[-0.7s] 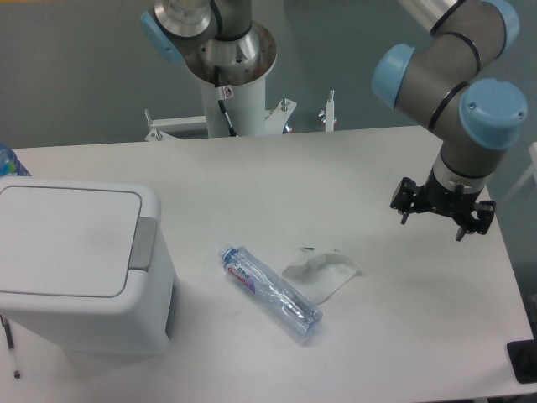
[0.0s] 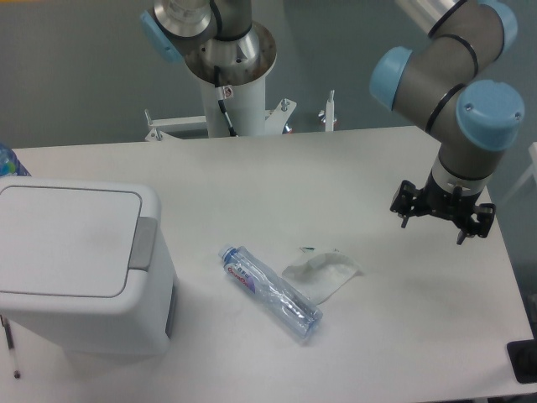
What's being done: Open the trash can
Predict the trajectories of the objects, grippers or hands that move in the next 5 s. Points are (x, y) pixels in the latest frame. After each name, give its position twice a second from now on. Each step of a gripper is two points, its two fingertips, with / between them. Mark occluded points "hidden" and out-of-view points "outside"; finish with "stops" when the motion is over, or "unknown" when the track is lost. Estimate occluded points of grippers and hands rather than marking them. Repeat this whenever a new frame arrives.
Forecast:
gripper: (465, 236)/(413, 221) (451, 250)/(398, 240) (430, 260)/(376, 256) (368, 265)/(311, 253) (298, 248)/(240, 229) (243, 272)/(182, 253) (223, 277)/(161, 259) (223, 267)/(162, 250) (227, 269)/(166, 253) (227, 269)/(166, 253) (216, 269)/(154, 253)

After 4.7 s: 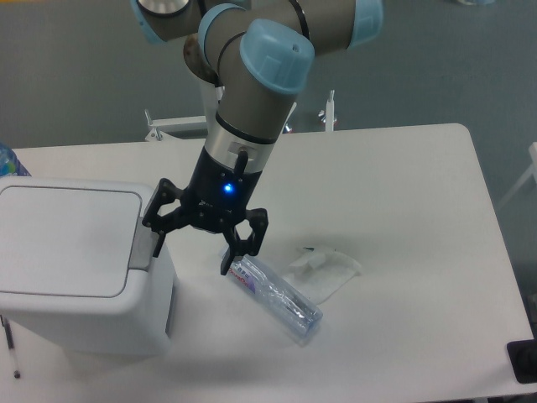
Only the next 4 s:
white trash can lid: (65, 241) (65, 240) (65, 240) (52, 233) (25, 220) (3, 210) stops
gripper: (226, 267)/(165, 251) (216, 269)/(155, 253) (217, 269)/(156, 253) (221, 268)/(159, 254) (220, 267)/(159, 252) (229, 271)/(167, 257) (359, 276)/(296, 273) (452, 259)/(394, 256) (485, 248)/(430, 239)

